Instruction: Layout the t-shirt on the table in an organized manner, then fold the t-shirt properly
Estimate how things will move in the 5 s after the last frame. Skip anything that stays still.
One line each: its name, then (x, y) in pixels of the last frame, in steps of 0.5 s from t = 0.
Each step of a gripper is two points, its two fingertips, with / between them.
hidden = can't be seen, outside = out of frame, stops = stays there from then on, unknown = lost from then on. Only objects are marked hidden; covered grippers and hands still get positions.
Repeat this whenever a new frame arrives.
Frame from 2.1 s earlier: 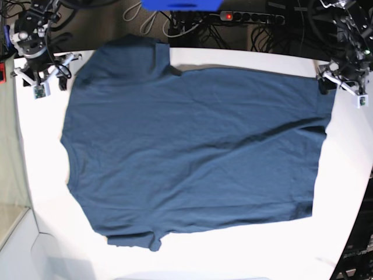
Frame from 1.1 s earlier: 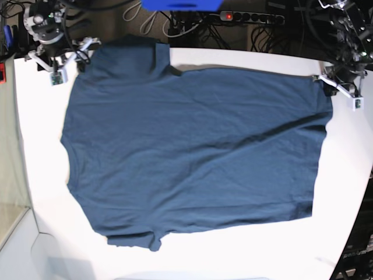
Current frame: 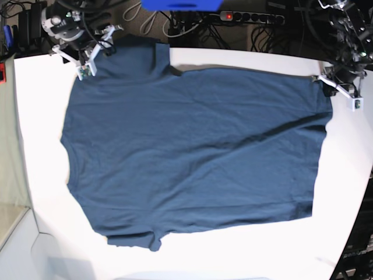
dark blue t-shirt: (189, 146) (189, 146) (189, 146) (189, 146) (189, 156) (189, 165) (189, 174) stops
robot's left gripper: (325, 93)/(324, 93) (325, 93)/(324, 93) (331, 102)/(331, 102) (340, 108)/(340, 108) (338, 111)/(337, 111) (328, 128)/(328, 128) (336, 144)/(335, 144) (332, 151)/(331, 151) (319, 156)/(318, 156) (323, 158)/(321, 158) (330, 162)/(318, 162)
robot's right gripper: (108, 55)/(89, 61) (107, 60)/(105, 61) (97, 71)/(96, 72) (95, 88)/(94, 89) (74, 107)/(73, 107) (70, 129)/(69, 129) (85, 148)/(84, 148) (87, 160)/(86, 161) (88, 165)/(87, 165) (91, 170)/(90, 170) (91, 169)/(67, 178)

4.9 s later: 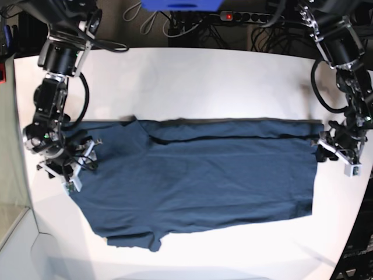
dark blue t-shirt: (188, 174) (188, 174) (188, 174) (188, 174) (188, 174) (187, 171) (187, 172) (188, 175) (190, 162) (192, 138) (193, 129)
robot's left gripper: (329, 160)/(318, 160) (333, 133)/(322, 135) (322, 132)/(312, 133) (318, 131)/(317, 131) (318, 131)/(317, 131) (320, 130)/(319, 130) (332, 131)/(331, 131) (340, 161)/(339, 161) (341, 133)/(340, 133) (341, 109)/(340, 109) (333, 86)/(333, 86)
robot's right gripper: (94, 167)/(74, 174) (81, 138)/(57, 146) (79, 133)/(54, 141) (74, 127)/(51, 134) (75, 130)/(53, 136) (70, 131)/(68, 131) (61, 130)/(60, 131) (60, 164)/(58, 165) (65, 132)/(64, 132) (70, 89)/(68, 90) (74, 77)/(73, 78)

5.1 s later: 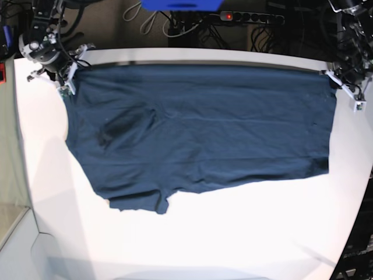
dark blue t-shirt: (193, 128) (189, 121) stops
robot's left gripper: (334, 86)/(331, 86) (334, 82)/(328, 82) (340, 80)/(323, 78) (358, 87)/(339, 87) (358, 141)/(339, 143) (323, 163)/(305, 165) (313, 169)/(299, 171) (306, 173)/(305, 173) stops
robot's right gripper: (74, 76)/(73, 77) (77, 67)/(74, 68) (70, 64)/(57, 70) (57, 75)/(41, 80) (58, 143)/(41, 148) (71, 159)/(55, 164) (73, 163)/(58, 168) (98, 180)/(83, 184) (91, 187)/(77, 190) (98, 179)/(82, 183) (92, 179)/(90, 180)

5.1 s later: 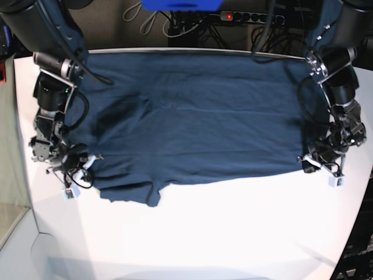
dark blue t-shirt: (188, 119) (189, 125) (189, 121) (190, 112) (190, 105) (190, 101) (191, 98) (192, 95) (193, 94) stops
robot's left gripper: (306, 171)/(305, 172) (314, 177)/(312, 177) (317, 168)/(316, 168) (320, 159)/(319, 159) (328, 138)/(326, 138) (324, 118)/(323, 117) (324, 107)/(322, 107) (328, 107)/(327, 107) (327, 108)/(326, 108) (326, 97)/(324, 97) (331, 96)/(319, 95)
robot's right gripper: (92, 179)/(90, 180) (73, 184)/(71, 184) (65, 172)/(63, 172) (64, 148)/(63, 149) (66, 125)/(64, 126) (68, 113)/(67, 113) (71, 106)/(70, 106) (77, 100)/(75, 100) (72, 107)/(70, 108) (82, 90)/(81, 90) (79, 90)/(61, 98)

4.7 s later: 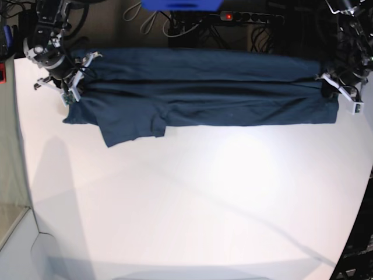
robot's left gripper: (325, 96)/(324, 95) (330, 96)/(319, 95) (329, 96)/(318, 95) (327, 97)/(316, 96) (327, 97)/(316, 96) (327, 97)/(316, 96) (327, 97)/(316, 96) (330, 97)/(312, 96) (345, 92)/(327, 93) (345, 96)/(326, 98) (343, 97)/(325, 100)
robot's right gripper: (82, 90)/(81, 91) (67, 91)/(47, 101) (93, 137)/(72, 145) (110, 137)/(92, 144) (106, 141)/(105, 141) (85, 117)/(84, 118) (84, 91)/(84, 92) (95, 91)/(94, 91) stops

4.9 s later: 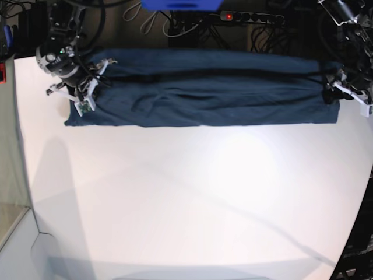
dark blue t-shirt: (200, 89) (200, 89) (195, 92) (183, 98) (170, 100) (163, 101) (181, 106) (184, 107) (172, 104) (165, 104) (163, 103)
robot's left gripper: (343, 97)/(325, 100) (331, 97)/(322, 99) (325, 102)/(323, 102) (287, 130)/(284, 129) (189, 144)/(186, 143) (182, 119)/(179, 118) (290, 145)/(287, 145) (297, 143)/(294, 143) (198, 119)/(195, 118) (187, 124)/(184, 122) (180, 123)/(176, 121)
robot's right gripper: (96, 92)/(96, 93) (96, 93)/(96, 93) (96, 96)/(95, 96) (97, 101)/(97, 101) (97, 103)/(96, 103) (95, 103)/(94, 104) (91, 103)/(90, 104) stops

